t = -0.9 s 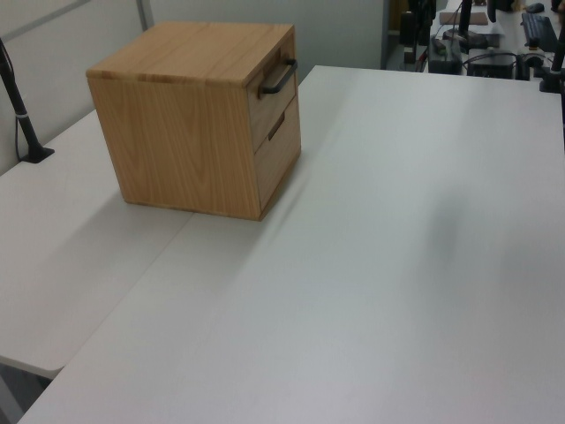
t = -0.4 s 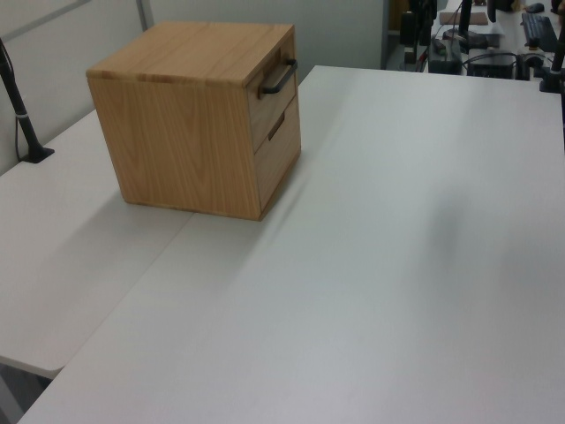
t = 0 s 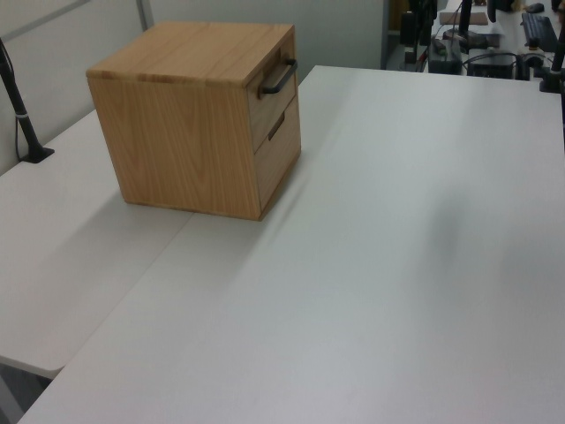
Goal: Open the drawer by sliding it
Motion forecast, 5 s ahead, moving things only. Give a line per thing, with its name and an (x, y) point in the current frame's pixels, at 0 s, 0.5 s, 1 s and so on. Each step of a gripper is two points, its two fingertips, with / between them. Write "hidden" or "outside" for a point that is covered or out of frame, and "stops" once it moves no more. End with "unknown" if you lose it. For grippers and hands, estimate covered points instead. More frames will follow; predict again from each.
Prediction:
wooden drawer with black handle: (217, 92) (217, 92) (217, 92) (217, 92) (217, 92) (217, 92) (217, 92) (217, 92) (217, 92) (218, 92) (236, 94)
gripper: (424, 46)/(411, 63) (424, 46)/(411, 63) (424, 46)/(411, 63) (422, 52)/(408, 67) (415, 52)/(392, 62) (385, 60)/(346, 54) (345, 66)/(311, 47) (319, 75)/(291, 55) (303, 90)/(278, 73) (290, 88)/(280, 81) (297, 84)/(291, 81)

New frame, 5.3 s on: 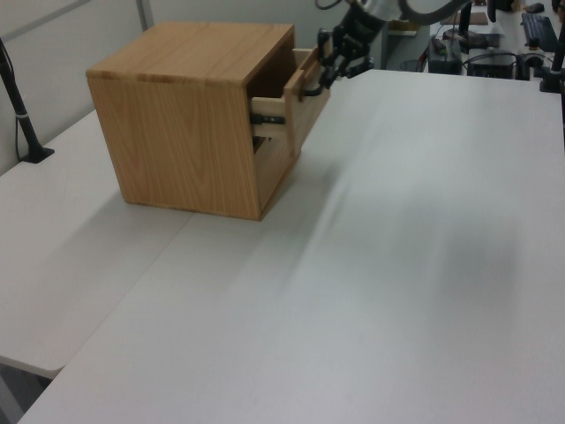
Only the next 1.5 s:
wooden drawer with black handle: (249, 95) (288, 99) (315, 102) (325, 103)
gripper: (322, 87)/(316, 83) (370, 92)/(364, 89) (403, 97)/(396, 95) (434, 70)/(410, 66)

